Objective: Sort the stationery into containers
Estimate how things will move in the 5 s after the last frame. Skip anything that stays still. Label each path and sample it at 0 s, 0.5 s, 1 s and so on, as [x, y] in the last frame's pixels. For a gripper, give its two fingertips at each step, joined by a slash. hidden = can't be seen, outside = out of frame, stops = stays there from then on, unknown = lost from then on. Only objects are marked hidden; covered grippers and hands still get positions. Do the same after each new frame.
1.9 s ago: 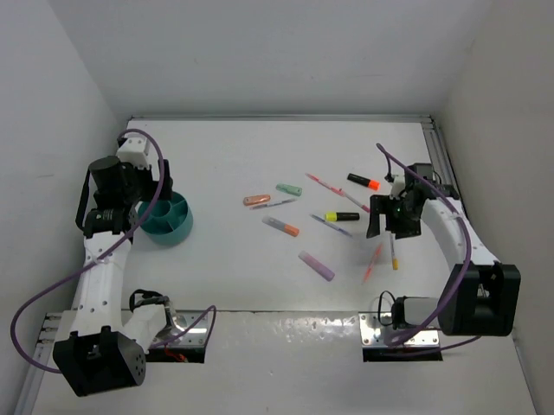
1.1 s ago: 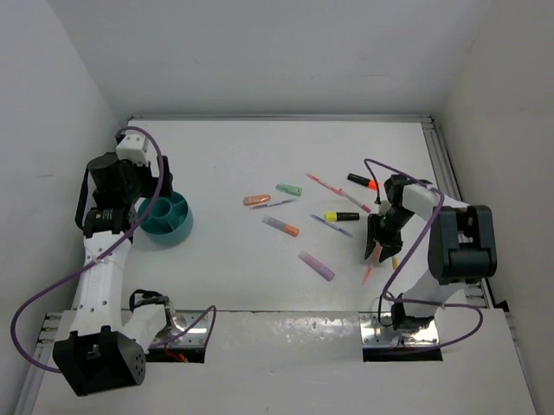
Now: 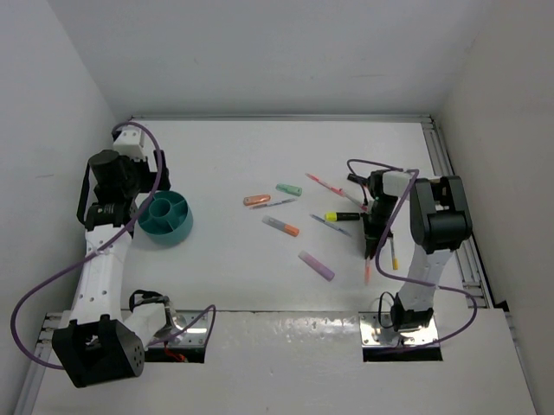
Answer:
orange pen: [368, 262] [352, 232] [333, 203] [295, 207] [267, 210] [260, 211] [238, 202] [172, 184] [149, 186] [149, 192] [157, 200]
robot's left gripper: [134, 169]/[167, 169] [164, 157]/[192, 167] [201, 164]/[220, 178] [245, 177]/[254, 193] [255, 182]/[259, 197] [257, 184]/[259, 192] [253, 187]/[253, 188] [170, 160]/[172, 160] [135, 160]/[138, 160] [145, 164]/[147, 164] [146, 178]/[169, 179]
robot's right gripper: [368, 258]/[369, 258] [345, 218]/[346, 218] [333, 201]/[334, 200] [279, 203]/[279, 202] [266, 208]/[267, 207] [256, 210]/[257, 209] [249, 218]/[260, 194] [327, 186]/[350, 177] [370, 200]/[395, 201] [374, 204]/[398, 206] [385, 212]/[403, 215]

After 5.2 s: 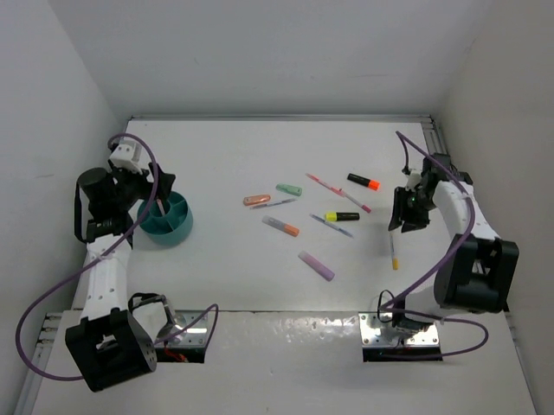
blue pen: [332, 225] [332, 225] [332, 225] [332, 225] [332, 225] [332, 225] [323, 217] [307, 202] [288, 184] [261, 184] [247, 188]
robot's left gripper: [149, 171]/[173, 175] [152, 163]/[177, 170] [158, 165]/[182, 173] [159, 167]/[183, 175] [160, 166]/[183, 173] [159, 167]/[183, 174] [161, 170]/[185, 177] [168, 169]/[190, 177] [197, 160]/[213, 171] [229, 162]/[241, 172] [241, 164]/[242, 165]
robot's right gripper: [390, 229]/[401, 230] [390, 240]/[399, 240] [334, 220]/[339, 216] [329, 219]/[335, 216] [331, 225]/[337, 221] [331, 227]/[337, 224] [327, 230]/[328, 229] [307, 204]/[308, 203] [285, 184]/[285, 183] [261, 185]/[262, 185] [247, 192]/[248, 191]

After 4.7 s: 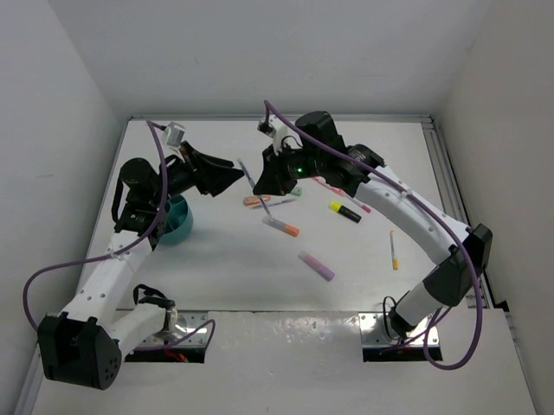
blue pen: [254, 188] [242, 188] [177, 182] [149, 188] [157, 200] stops
pink-red pen: [325, 184] [325, 184] [325, 184] [325, 184] [325, 184] [325, 184] [325, 184] [325, 186] [323, 191] [304, 164] [265, 173]
robot's left gripper: [233, 162]/[243, 170] [236, 164]/[237, 164] [150, 151]/[153, 151] [138, 167]/[140, 167] [136, 175]/[163, 173] [148, 168]/[175, 169] [154, 170]/[180, 170] [154, 165]/[180, 164] [154, 163]/[179, 160] [158, 145]/[180, 144] [206, 146]/[221, 150]
robot's right gripper: [255, 190]/[255, 189] [243, 195]/[252, 186] [304, 183]/[319, 178] [324, 189]/[337, 186] [339, 189]/[347, 187] [328, 176]/[332, 174] [319, 182]/[326, 177] [324, 186]/[328, 183] [323, 192]/[323, 192] [303, 164]/[304, 163] [250, 171]/[251, 170]

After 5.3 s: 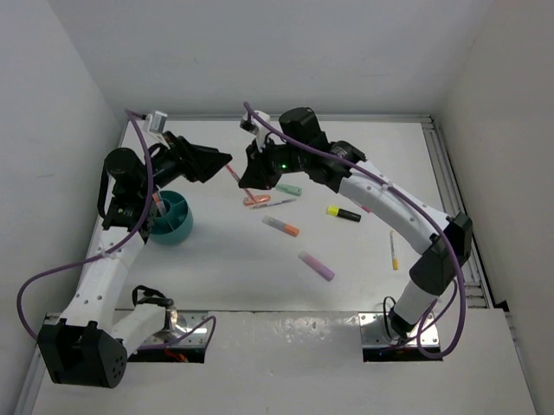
pink-red pen: [240, 182] [206, 179] [150, 167] [153, 186] [159, 197] stops
clear purple-blue pen: [274, 204] [274, 204] [274, 204] [274, 204] [274, 204] [274, 204] [276, 204] [277, 204] [243, 182] [216, 183] [202, 179]
robot's left gripper: [219, 149]/[231, 154] [226, 155]/[227, 155] [143, 145]/[146, 144] [142, 166]/[144, 166] [142, 184]/[170, 181] [150, 182]/[178, 180] [146, 170]/[174, 167] [142, 161]/[170, 160] [158, 156]/[180, 157] [189, 157]/[203, 160] [197, 159]/[198, 159]
robot's right gripper: [240, 183]/[241, 181] [229, 188]/[236, 180] [259, 189]/[268, 180] [265, 195]/[272, 187] [277, 207]/[281, 198] [280, 204]/[284, 194] [283, 204]/[283, 201] [286, 206]/[286, 204] [249, 180]/[249, 178] [224, 190]/[225, 189] [220, 195]/[231, 178]

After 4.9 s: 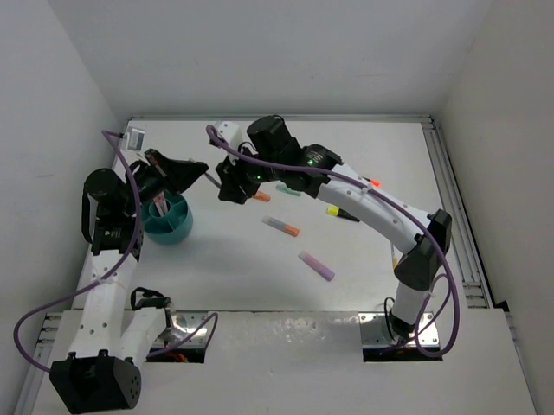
clear purple-blue pen: [213, 180] [155, 176] [152, 193] [152, 202] [152, 205] [151, 204] [151, 204] hidden hidden [151, 204] [151, 204]
white marker with pink cap: hidden [355, 201] [355, 201] [355, 201] [355, 201] [355, 201] [350, 202] [323, 208] [307, 212] hidden hidden
robot's left gripper: [204, 162]/[205, 163] [147, 157]/[150, 157] [144, 178]/[146, 178] [140, 192]/[165, 190] [151, 173]/[176, 174] [156, 173]/[180, 174] [159, 172]/[181, 174] [219, 164]/[224, 190] [292, 221]/[283, 242] [314, 223]/[307, 239] [313, 230]/[311, 235]
robot's right gripper: [220, 195]/[227, 183] [268, 190]/[282, 178] [287, 192]/[300, 184] [305, 214]/[315, 207] [338, 180]/[342, 178] [352, 197]/[356, 194] [353, 197]/[354, 197] [317, 176]/[318, 176] [300, 215]/[301, 216] [294, 220]/[295, 221] [291, 218]/[292, 219]

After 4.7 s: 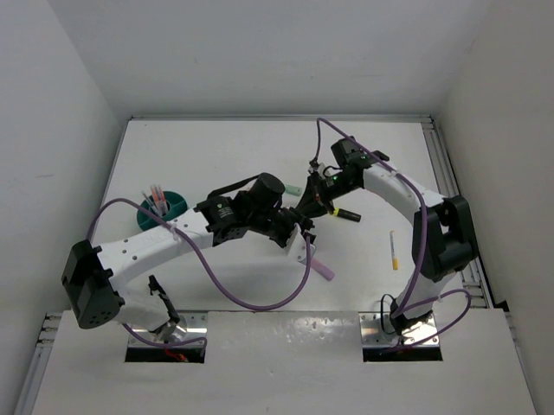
white marker with pink cap: hidden hidden [189, 184] [183, 194] [181, 206] [182, 210] stops
white marker with yellow cap: [393, 250] [393, 250] [393, 250] [393, 250] [393, 250] [393, 250] [393, 250] [385, 248] [348, 227] [316, 222] [304, 232]
robot's left gripper: [314, 227]/[309, 239] [310, 218]/[309, 222] [211, 152]/[214, 153] [179, 176]/[182, 176] [170, 183]/[173, 184] [168, 175]/[192, 187] [176, 168]/[201, 184] [182, 167]/[205, 184] [261, 197]/[260, 227] [302, 236]/[291, 255] [311, 239]/[300, 255]
robot's right gripper: [292, 218]/[293, 219] [289, 213]/[297, 224] [346, 175]/[351, 184] [365, 200]/[374, 202] [383, 214]/[393, 215] [402, 232]/[409, 231] [392, 247]/[399, 247] [392, 247]/[393, 247] [345, 215]/[346, 215] [312, 221]/[313, 222] [299, 230]/[300, 230]

